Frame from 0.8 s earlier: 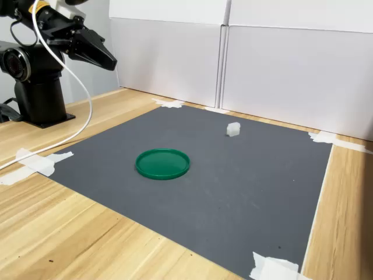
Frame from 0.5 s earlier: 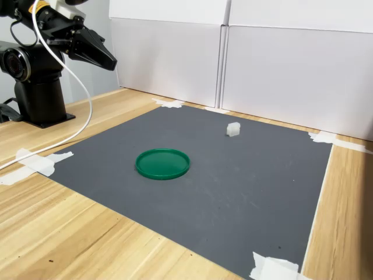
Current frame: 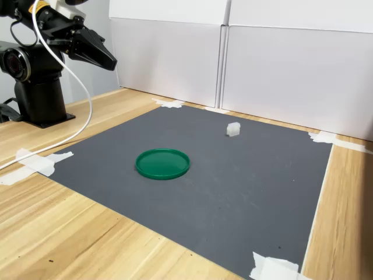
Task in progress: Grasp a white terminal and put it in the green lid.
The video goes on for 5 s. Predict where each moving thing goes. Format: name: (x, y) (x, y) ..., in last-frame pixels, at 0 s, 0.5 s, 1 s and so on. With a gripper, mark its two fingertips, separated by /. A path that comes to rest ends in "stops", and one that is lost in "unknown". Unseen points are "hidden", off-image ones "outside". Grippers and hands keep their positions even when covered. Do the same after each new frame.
black robot gripper: (113, 66)/(115, 64) (126, 38)/(128, 36) (155, 20)/(157, 19) (194, 13)/(197, 11) (220, 26)/(223, 24) (224, 48)/(234, 45) (225, 67)/(244, 63) (224, 92)/(245, 93) (223, 111)/(244, 117) (225, 122)/(245, 129) (226, 123)/(241, 128)

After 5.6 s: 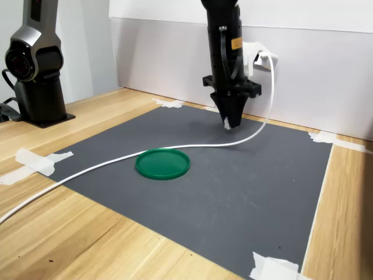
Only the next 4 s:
white terminal block: (231, 123) (208, 114) (180, 114) (152, 115) (155, 140) (155, 154) (155, 158) stops
black robot gripper: (228, 124)/(235, 126) (207, 114)/(214, 117) (180, 115)/(185, 118) (153, 116)/(156, 119) (156, 141)/(159, 145) (158, 148)/(164, 155) (171, 117)/(176, 123) outside outside

